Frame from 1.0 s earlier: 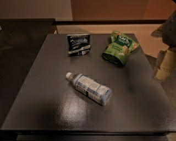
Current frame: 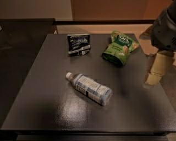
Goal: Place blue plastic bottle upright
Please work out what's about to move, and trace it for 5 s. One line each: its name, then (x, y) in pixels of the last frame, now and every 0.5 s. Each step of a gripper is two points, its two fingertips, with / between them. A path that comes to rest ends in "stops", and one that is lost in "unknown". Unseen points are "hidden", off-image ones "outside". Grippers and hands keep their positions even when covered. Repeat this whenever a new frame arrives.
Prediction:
clear plastic bottle with blue label: (90, 89) (90, 89) (90, 89) (90, 89) (90, 89) (90, 89) (90, 89) (90, 89) (91, 88) (91, 80) (90, 71)
robot gripper with tan fingers: (147, 87)/(140, 37) (127, 91)/(123, 40) (107, 94)/(107, 42) (90, 97)/(94, 46) (77, 98)/(92, 51) (72, 100)/(93, 60) (73, 99)/(92, 68) (77, 95)/(90, 75) (80, 93)/(89, 78) (78, 84)/(87, 69) (76, 74)/(84, 60)

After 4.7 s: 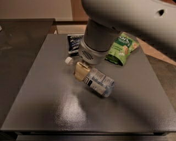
clear plastic bottle with blue label: (91, 77) (89, 68) (86, 62) (83, 58) (83, 58) (83, 59) (84, 61) (85, 64) (87, 67) (87, 68) (88, 69)
robot gripper with tan fingers: (78, 81)/(86, 66) (75, 71)/(82, 57) (73, 65)/(80, 51) (72, 63)/(78, 49) (72, 64)/(78, 48) (74, 66)/(79, 50) (75, 69)/(80, 53) (77, 72)/(81, 56) (79, 74)/(83, 58) (81, 75)/(85, 59) (82, 76)/(86, 60)

